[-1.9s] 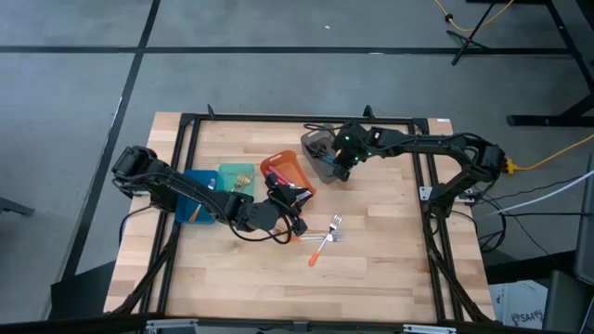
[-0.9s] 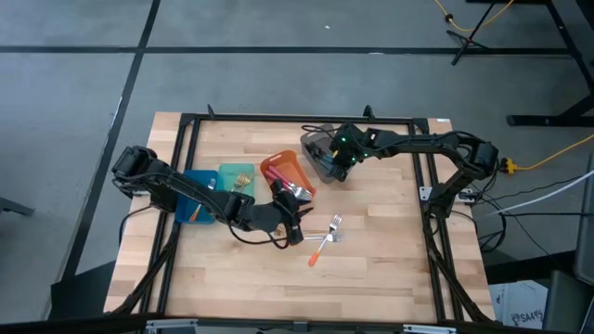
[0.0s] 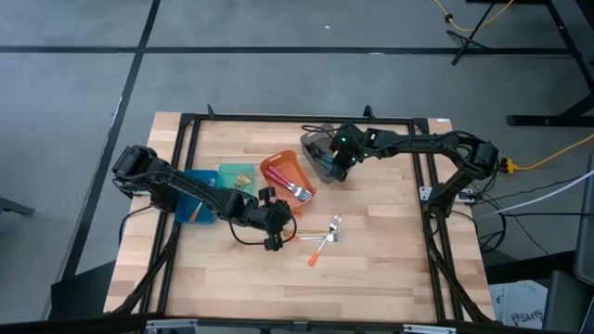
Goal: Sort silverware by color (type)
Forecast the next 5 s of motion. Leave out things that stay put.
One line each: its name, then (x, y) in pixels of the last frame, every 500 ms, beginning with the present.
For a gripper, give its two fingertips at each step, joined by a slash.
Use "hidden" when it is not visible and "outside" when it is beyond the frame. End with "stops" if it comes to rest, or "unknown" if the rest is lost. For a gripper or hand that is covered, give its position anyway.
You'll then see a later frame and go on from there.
gold fork: (278, 227) (278, 227) (278, 227) (278, 227) (278, 227) (278, 227) (276, 228) (272, 229) (269, 227) (266, 224) (255, 215)
robot's left gripper: (287, 217)/(288, 222) (283, 218)/(287, 220) (269, 222)/(273, 222) (270, 223)/(274, 222) (270, 224)/(275, 223) (270, 224)/(274, 222) (270, 224)/(274, 222) (271, 224)/(271, 224) (272, 226)/(273, 226) (275, 224)/(276, 224) (272, 205)/(272, 205)

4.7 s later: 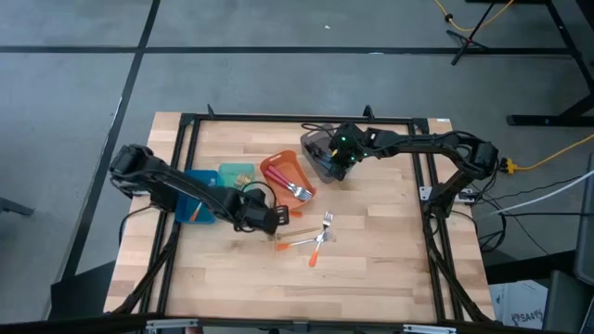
gold fork: (265, 223) (249, 210) (232, 198) stops
robot's left gripper: (275, 222)/(276, 221) (265, 190)/(265, 190) (238, 181)/(239, 181) (237, 184)/(238, 184) (238, 189)/(238, 190) (237, 190)/(238, 190) (237, 190)/(238, 191) (238, 189)/(240, 191) stops

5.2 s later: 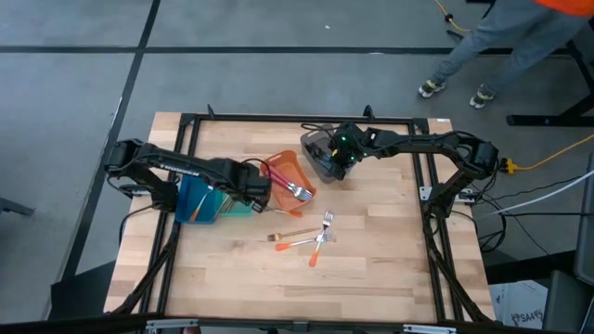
robot's left gripper: (245, 194)/(248, 196) (251, 205)/(255, 208) (258, 210)/(262, 213) (260, 212)/(263, 214) stops
robot's right gripper: (330, 161)/(331, 159) (330, 156)/(331, 154) (324, 171)/(325, 169) (316, 209)/(316, 206) (305, 227)/(304, 224) (298, 234)/(297, 231) (296, 234)/(296, 231) stops

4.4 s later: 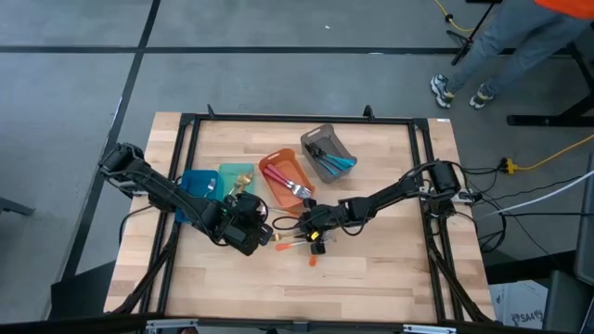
gold fork: (293, 234) (293, 234) (293, 234) (292, 235) (292, 235) (292, 235) (291, 234) (285, 227) (269, 210) (252, 193) (246, 185)
robot's left gripper: (262, 212)/(265, 215) (262, 213)/(265, 216) (259, 224)/(262, 227) (259, 224)/(262, 227) (260, 225)/(263, 228) (260, 225)/(263, 228) (260, 226)/(263, 229) (261, 234)/(264, 238) (261, 229)/(264, 232) (248, 228)/(250, 232) (247, 206)/(249, 209)
robot's right gripper: (295, 236)/(294, 228) (294, 236)/(293, 228) (295, 238)/(294, 230) (295, 237)/(295, 229) (295, 237)/(294, 230) (294, 234)/(294, 233) (294, 233)/(294, 233) (290, 231)/(290, 230) (269, 225)/(269, 225) (256, 197)/(256, 197) (251, 185)/(251, 185)

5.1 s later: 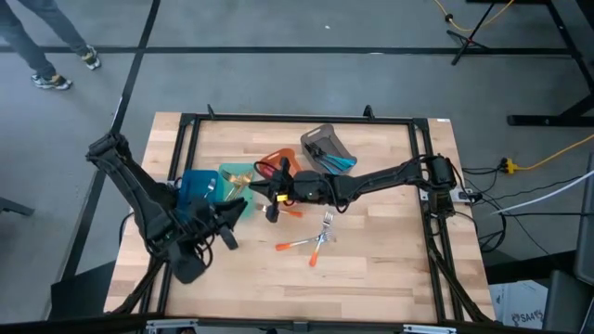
gold fork: (245, 184) (246, 167) (246, 159) (243, 165) (242, 168) (241, 170) (240, 171) (240, 174) (238, 178) (232, 188) (226, 199)
robot's left gripper: (245, 200)/(248, 203) (236, 183)/(239, 185) (231, 170)/(234, 172) (236, 167)/(239, 168) (239, 167)/(243, 168) (240, 165)/(243, 166) (240, 165)/(244, 166) (242, 166)/(243, 166) (241, 166)/(242, 166) (242, 181)/(243, 181) (228, 189)/(229, 189)
robot's right gripper: (250, 184)/(250, 184) (252, 169)/(252, 169) (252, 161)/(252, 161) (249, 166)/(249, 166) (248, 170)/(248, 170) (248, 172)/(248, 172) (247, 174)/(247, 174) (247, 175)/(247, 175) (248, 173)/(248, 173) (252, 186)/(252, 180) (283, 182)/(283, 176)

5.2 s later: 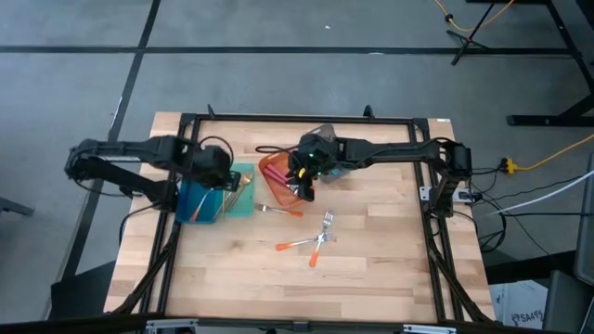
robot's left gripper: (227, 186)/(227, 186) (234, 185)/(235, 185) (238, 189)/(238, 189) (236, 188)/(237, 188) (235, 184)/(235, 184) (238, 182)/(239, 182) (237, 180)/(238, 181) (237, 180)/(237, 180) (239, 188)/(239, 188) (239, 191)/(239, 191) (247, 201)/(247, 201)
robot's right gripper: (286, 183)/(286, 178) (286, 184)/(286, 179) (286, 184)/(286, 179) (286, 184)/(287, 179) (287, 184)/(287, 179) (287, 185)/(287, 180) (287, 185)/(287, 180) (290, 187)/(290, 182) (292, 215)/(291, 210) (293, 224)/(292, 218) (313, 227)/(311, 221)

